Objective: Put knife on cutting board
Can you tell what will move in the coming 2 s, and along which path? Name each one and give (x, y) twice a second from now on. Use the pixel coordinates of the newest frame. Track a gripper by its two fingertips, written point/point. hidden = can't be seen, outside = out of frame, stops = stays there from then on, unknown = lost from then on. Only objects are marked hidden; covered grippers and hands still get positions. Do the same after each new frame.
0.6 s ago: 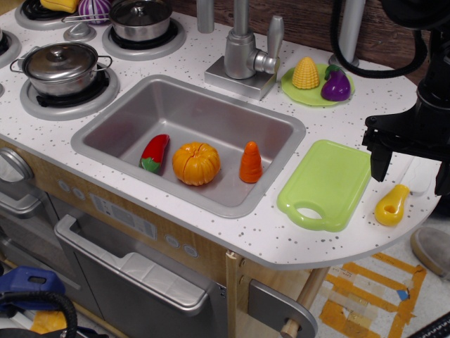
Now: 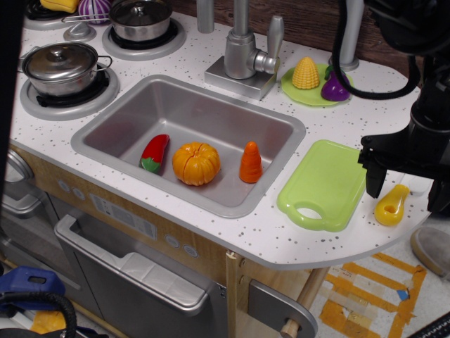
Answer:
toy knife with yellow handle: (406, 187) (408, 188) (408, 189) (397, 165) (375, 136)
black robot gripper: (373, 197)/(434, 212) (370, 211)/(424, 224) (375, 216)/(411, 225) (363, 193)/(399, 202) (340, 163)/(376, 173)

